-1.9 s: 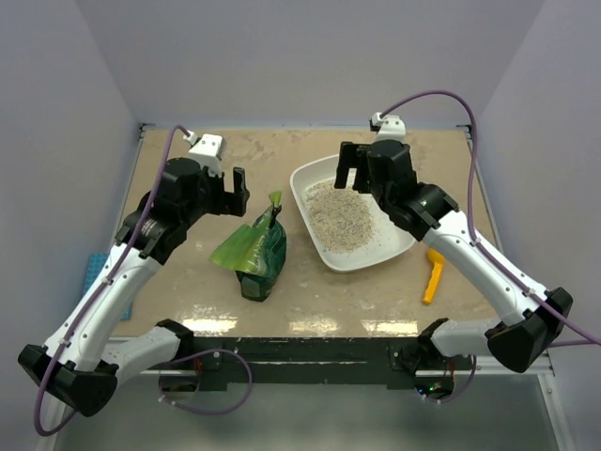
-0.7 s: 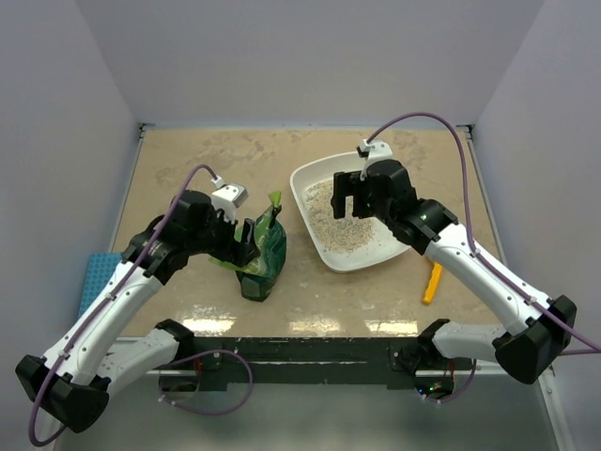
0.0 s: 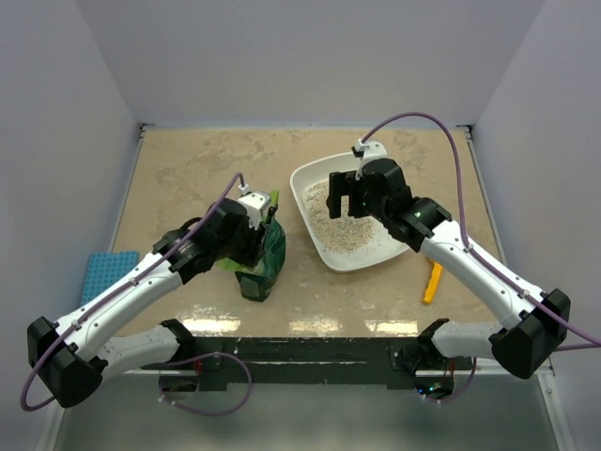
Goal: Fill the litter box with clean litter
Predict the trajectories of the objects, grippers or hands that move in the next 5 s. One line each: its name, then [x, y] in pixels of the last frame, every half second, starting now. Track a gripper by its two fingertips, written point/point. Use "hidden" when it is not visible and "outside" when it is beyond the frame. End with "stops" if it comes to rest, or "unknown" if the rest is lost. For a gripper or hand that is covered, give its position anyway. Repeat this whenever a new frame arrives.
green litter bag: [256, 250] [257, 249] [275, 253] [280, 251] [287, 241] [286, 237] [286, 237] [286, 236] stops
black bag clip: [270, 217] hidden [293, 227] [295, 235] [302, 231] [305, 232] [306, 233] [306, 233] hidden hidden [358, 185]
robot's left gripper: [249, 245]/[263, 252] [255, 242]/[255, 242] [266, 236]/[266, 236] [277, 225]/[277, 225] [288, 189]/[283, 225] [231, 159]/[259, 191] [227, 196]/[257, 218] [230, 206]/[258, 228] stops
robot's right gripper: [328, 201]/[361, 195] [329, 205]/[362, 198] [337, 185]/[372, 179] [338, 210]/[366, 190] [322, 228]/[347, 207] [302, 246]/[320, 212] [304, 244]/[314, 205] [302, 248]/[309, 210] [305, 233]/[307, 223] [310, 221]/[310, 219] [371, 178]/[373, 178]

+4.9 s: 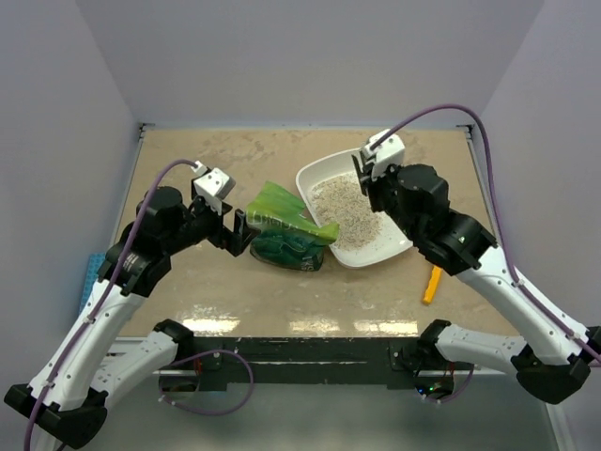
black bag clip: [359, 175] [357, 230] [356, 277] [354, 294] [359, 297] [354, 300] stops
robot's left gripper: [232, 208]/[259, 230] [235, 209]/[261, 231] [237, 211]/[263, 232] [241, 214]/[266, 234] [238, 217]/[264, 234] [232, 214]/[260, 231] [219, 196]/[250, 207] [240, 190]/[258, 193] [259, 199]/[273, 199] [278, 190]/[279, 190] [275, 196]/[275, 196]
robot's right gripper: [365, 175]/[366, 174] [355, 225]/[356, 224] [360, 276]/[362, 276] [358, 289]/[359, 289] [358, 292]/[366, 292] [345, 271]/[364, 272] [329, 211]/[353, 205] [333, 228]/[356, 219] [337, 241]/[358, 232] [341, 245]/[362, 236] [338, 233]/[358, 220]

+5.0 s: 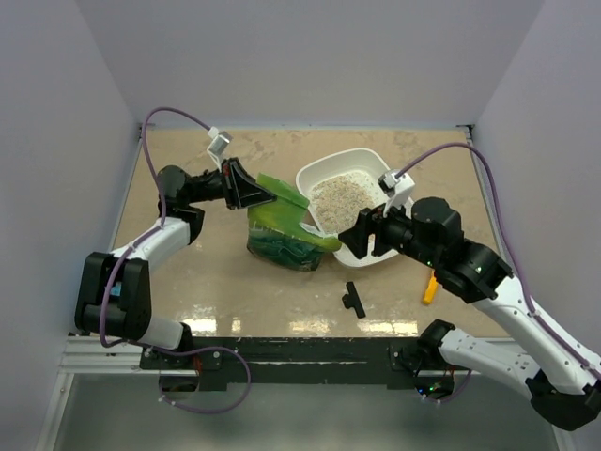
green litter bag: [285, 228] [281, 232] [280, 234] [281, 236] [290, 236] [281, 242] [277, 246] [276, 247] [276, 247] stops
robot's left gripper: [276, 195]/[276, 195] [276, 204]/[276, 204] [278, 207]/[278, 207] [269, 191]/[267, 198] [225, 145]/[240, 154] [209, 172]/[225, 177] [209, 180]/[225, 184] [208, 184]/[223, 187] [202, 191]/[218, 193] stops
robot's right gripper: [340, 235]/[360, 224] [312, 226]/[330, 196] [286, 230]/[292, 197] [280, 218]/[280, 218] [284, 208]/[284, 208] [273, 216]/[273, 216] [267, 203]/[288, 184] [307, 216]/[307, 216] [290, 237]/[290, 237] [288, 249]/[298, 240] [275, 260]/[294, 238]

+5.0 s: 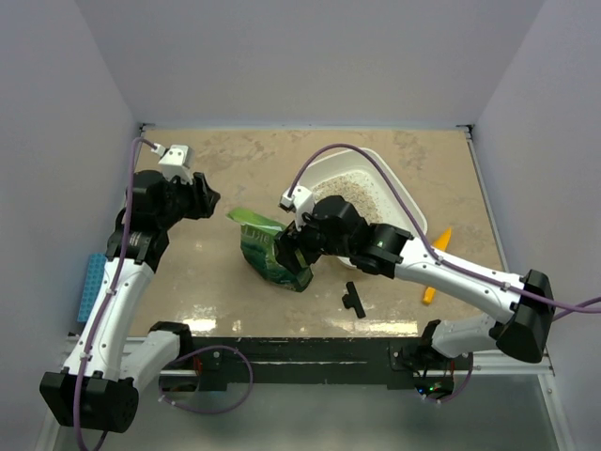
yellow plastic scoop: [437, 262] [437, 262] [437, 262] [437, 262] [437, 262] [437, 262] [436, 262] [434, 257] [430, 226] [371, 190] [333, 211]
robot's left gripper: [203, 192]/[218, 195] [204, 196]/[219, 199] [210, 203]/[225, 204] [227, 212]/[240, 215] [236, 216]/[249, 220] [238, 216]/[251, 220] [236, 217]/[249, 221] [235, 217]/[249, 221] [235, 212]/[249, 216] [232, 184]/[246, 190] [247, 193]/[258, 197]
robot's right gripper: [275, 260]/[294, 238] [345, 197]/[382, 188] [415, 219]/[447, 236] [415, 254]/[437, 277] [424, 253]/[444, 278] [445, 235]/[465, 259] [435, 225]/[451, 241] [441, 237]/[441, 237] [467, 172]/[467, 172] [341, 175]/[341, 175] [308, 219]/[308, 219]

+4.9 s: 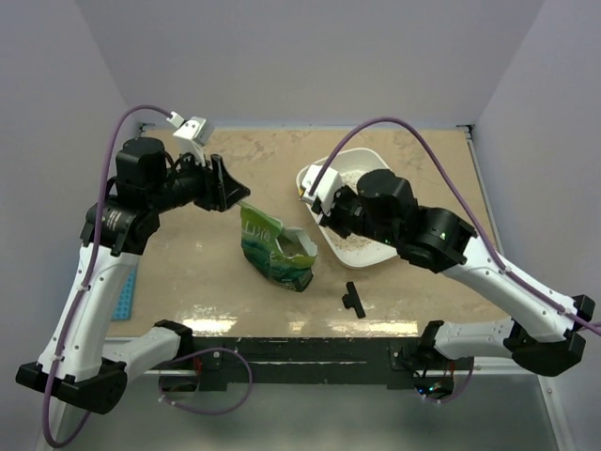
yellow plastic scoop: [336, 210] [323, 213] [309, 215] [302, 212] [302, 210] [299, 216] [295, 225] [294, 237] [291, 251] [289, 263] [291, 258]
robot's left gripper: [235, 185]/[249, 190] [256, 197]/[266, 200] [258, 200]/[265, 202] [259, 202]/[265, 205] [261, 206]/[262, 206] [258, 207]/[259, 207] [256, 208]/[257, 208] [254, 223]/[255, 224] [252, 232]/[252, 233] [253, 240]/[253, 241] [253, 237]/[253, 238]
robot's right gripper: [315, 206]/[315, 206] [298, 227]/[298, 227] [285, 226]/[285, 226] [268, 222]/[268, 222] [265, 222]/[265, 222] [288, 232]/[305, 197] [360, 229]/[390, 204] [345, 246]/[365, 234] [332, 250]/[345, 238] [311, 263]/[320, 248] [326, 283]/[329, 264]

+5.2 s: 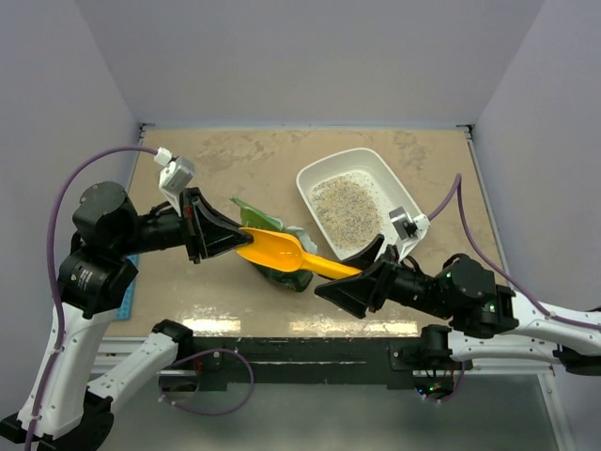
green litter bag: [276, 248] [276, 248] [276, 248] [276, 248] [276, 248] [276, 248] [276, 250] [275, 251] [273, 253] [267, 258] [267, 263]
yellow plastic scoop: [293, 256] [293, 256] [293, 257] [303, 247] [323, 239] [344, 257] [349, 270] [346, 267] [340, 259] [321, 259] [318, 262]
robot's left gripper: [253, 234]/[254, 235] [253, 235]/[253, 236] [253, 236]/[253, 237] [249, 221]/[256, 236] [228, 187]/[251, 215] [236, 179]/[255, 214] [250, 186]/[260, 224] [262, 208]/[264, 219] [259, 216]/[259, 216] [247, 226]/[247, 226] [245, 232]/[245, 232]
robot's right gripper: [313, 288]/[316, 272] [326, 281]/[329, 266] [321, 276]/[322, 270] [324, 270]/[326, 264] [344, 252]/[350, 248] [362, 265]/[368, 262] [366, 279]/[372, 276] [366, 280]/[371, 277] [359, 270]/[365, 266] [331, 267]/[338, 263] [319, 264]/[326, 261]

